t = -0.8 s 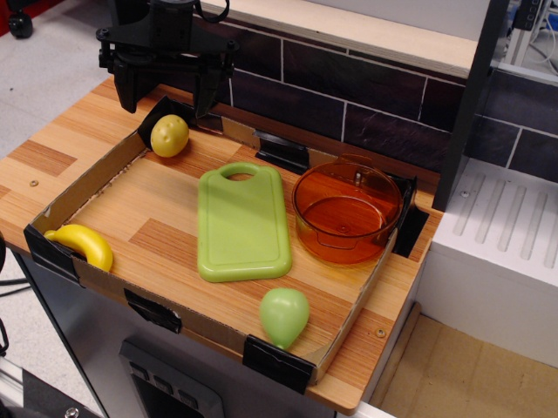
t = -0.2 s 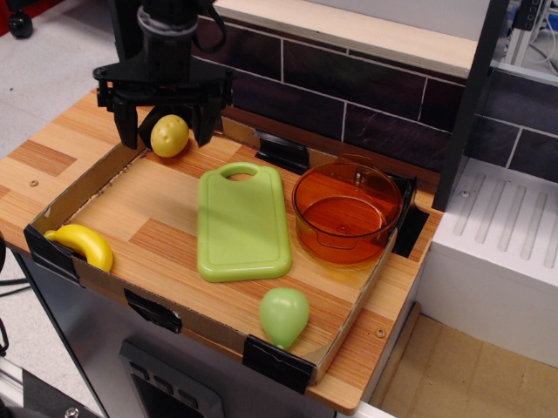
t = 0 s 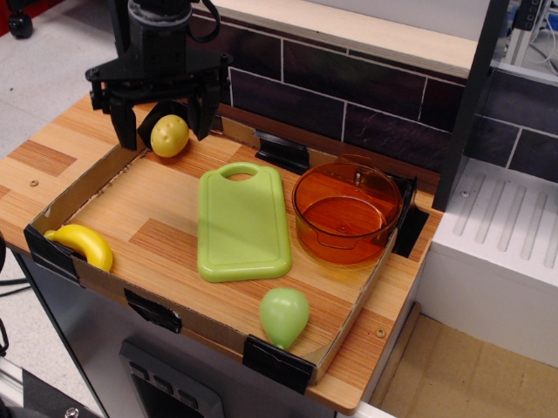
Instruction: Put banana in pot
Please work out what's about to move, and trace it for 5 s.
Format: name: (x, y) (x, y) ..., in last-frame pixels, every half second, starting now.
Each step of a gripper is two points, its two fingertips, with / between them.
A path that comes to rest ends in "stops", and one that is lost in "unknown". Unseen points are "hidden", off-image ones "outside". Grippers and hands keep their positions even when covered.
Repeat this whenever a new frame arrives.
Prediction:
yellow toy banana: (85, 245) (85, 245) (85, 245) (85, 245) (85, 245) (89, 242) (97, 236) (124, 194) (230, 168) (314, 169) (352, 191)
black robot gripper: (129, 149)/(201, 139) (93, 175)/(158, 151) (78, 206)/(139, 179) (62, 237)/(121, 208) (73, 256)/(127, 221) (85, 263)/(132, 228) (93, 257)/(127, 233) (121, 214)/(147, 196) (226, 187)/(251, 170) (310, 185)/(332, 168) (340, 196)/(371, 172)

